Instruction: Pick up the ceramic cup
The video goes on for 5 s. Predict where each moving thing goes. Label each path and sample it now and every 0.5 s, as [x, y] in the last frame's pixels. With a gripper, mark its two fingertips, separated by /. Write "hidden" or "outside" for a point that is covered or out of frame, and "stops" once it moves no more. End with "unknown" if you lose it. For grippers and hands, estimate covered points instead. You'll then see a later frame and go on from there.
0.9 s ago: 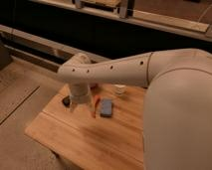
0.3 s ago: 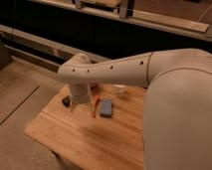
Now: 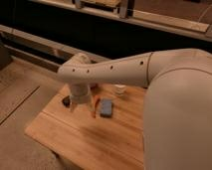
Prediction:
robot's right gripper: [73, 112]/[94, 109] [73, 112]/[94, 109] [73, 112]/[94, 109] [73, 112]/[94, 109] [73, 111]/[94, 109] [79, 98]/[99, 99] [93, 87]/[113, 90] [105, 84]/[125, 88] [104, 83]/[124, 88] [118, 73]/[136, 81] [118, 74]/[136, 82]

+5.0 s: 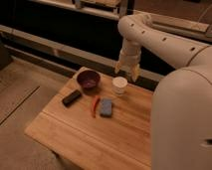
white cup: [120, 86] [120, 86] [120, 86] [120, 86] [120, 86] [120, 86] [120, 86] [119, 86] [119, 88] [118, 86] [117, 79]
robot's right gripper: [118, 74]/[136, 82] [120, 77]/[137, 84] [120, 79]/[137, 86] [122, 80]/[139, 86] [121, 80]/[138, 85] [121, 80]/[138, 84] [120, 83]/[137, 88] [122, 86]/[134, 89] [126, 87]/[128, 88] [125, 86]/[127, 86] [123, 76]/[124, 77]

